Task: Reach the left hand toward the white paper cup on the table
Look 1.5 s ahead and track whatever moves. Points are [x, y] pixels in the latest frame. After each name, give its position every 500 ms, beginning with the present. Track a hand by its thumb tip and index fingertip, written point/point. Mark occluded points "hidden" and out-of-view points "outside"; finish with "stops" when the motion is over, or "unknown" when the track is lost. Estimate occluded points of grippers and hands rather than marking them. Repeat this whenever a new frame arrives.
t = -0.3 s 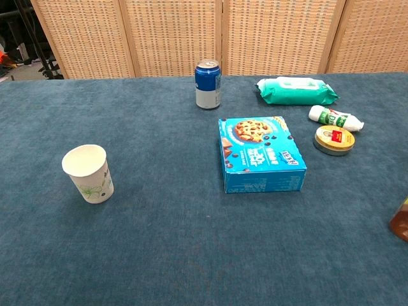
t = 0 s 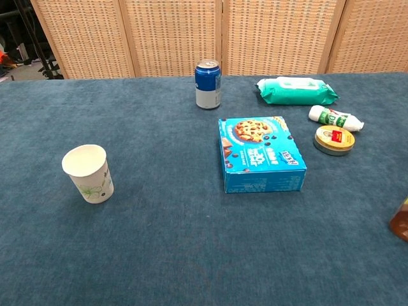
left robot hand: outside outside [0, 184]/[28, 147] [5, 203]/[54, 166]

